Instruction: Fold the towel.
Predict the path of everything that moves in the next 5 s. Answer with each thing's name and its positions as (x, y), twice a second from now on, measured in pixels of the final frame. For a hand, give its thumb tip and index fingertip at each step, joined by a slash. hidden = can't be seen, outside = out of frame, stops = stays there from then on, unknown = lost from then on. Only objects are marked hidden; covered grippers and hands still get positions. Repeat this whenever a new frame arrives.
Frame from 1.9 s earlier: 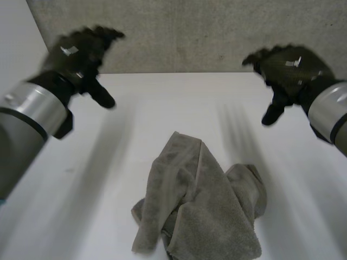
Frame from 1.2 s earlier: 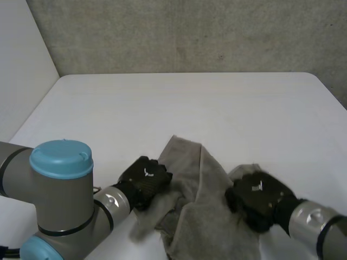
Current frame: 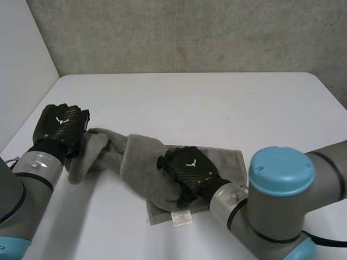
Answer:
gray towel: (162, 173) (165, 142) (187, 171) (184, 168) (187, 176) (196, 176) (205, 176) (214, 176) (228, 165) (222, 121) (211, 122)
left robot hand: (83, 138)/(87, 127) (79, 133)/(83, 120) (111, 179)/(118, 168) (111, 178)/(117, 165) (134, 199)/(145, 183) (153, 187)/(164, 165) (172, 174)/(183, 146) (190, 161)/(203, 128) (199, 173)/(210, 146) (166, 79)/(173, 64) (147, 92)/(154, 76)
right robot hand: (180, 205)/(159, 167) (221, 111)/(213, 96) (252, 125)/(239, 116) (264, 128)/(257, 82) (209, 196)/(198, 149) (231, 166)/(220, 133) (252, 137)/(242, 116) (274, 108)/(264, 99) (289, 90)/(277, 81) (289, 62)/(279, 52) (280, 85)/(270, 75)

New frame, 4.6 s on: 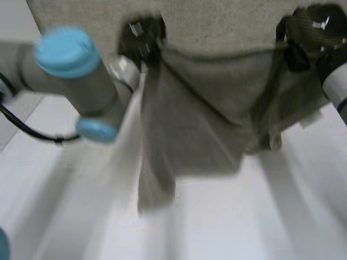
gray towel: (220, 111) (209, 124) (199, 137) (192, 144) (192, 142) (193, 140) (197, 134) (187, 53) (176, 117) (173, 137) (173, 135)
left robot hand: (157, 55)/(164, 42) (145, 101)/(152, 84) (132, 146)/(140, 126) (123, 170)/(131, 149) (117, 161)/(123, 144) (110, 147)/(116, 133) (98, 114)/(107, 102) (78, 38)/(83, 23) (94, 137)/(99, 124) (90, 167)/(96, 155) (78, 168)/(84, 156)
right robot hand: (289, 56)/(279, 45) (277, 93)/(267, 83) (266, 130)/(256, 120) (260, 150)/(251, 140) (264, 143)/(255, 133) (271, 131)/(262, 122) (290, 100)/(279, 91) (302, 35)/(294, 20) (269, 132)/(261, 122) (267, 156)/(258, 148) (275, 151)/(267, 144)

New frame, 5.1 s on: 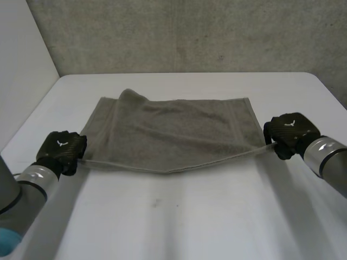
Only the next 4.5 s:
gray towel: (173, 134) (175, 137) (176, 140) (175, 143) (173, 146) (175, 146) (189, 148) (216, 153) stops
left robot hand: (76, 168)/(82, 156) (85, 147)/(91, 135) (94, 125)/(101, 114) (94, 136)/(103, 109) (88, 161)/(100, 112) (90, 162)/(99, 113) (90, 164)/(100, 114) (88, 162)/(97, 111) stops
right robot hand: (277, 150)/(268, 144) (275, 135)/(267, 127) (273, 120)/(266, 110) (277, 137)/(266, 118) (282, 167)/(268, 141) (282, 161)/(273, 150) (291, 148)/(284, 139) (276, 114)/(267, 101) (254, 123)/(246, 89) (269, 133)/(268, 111)

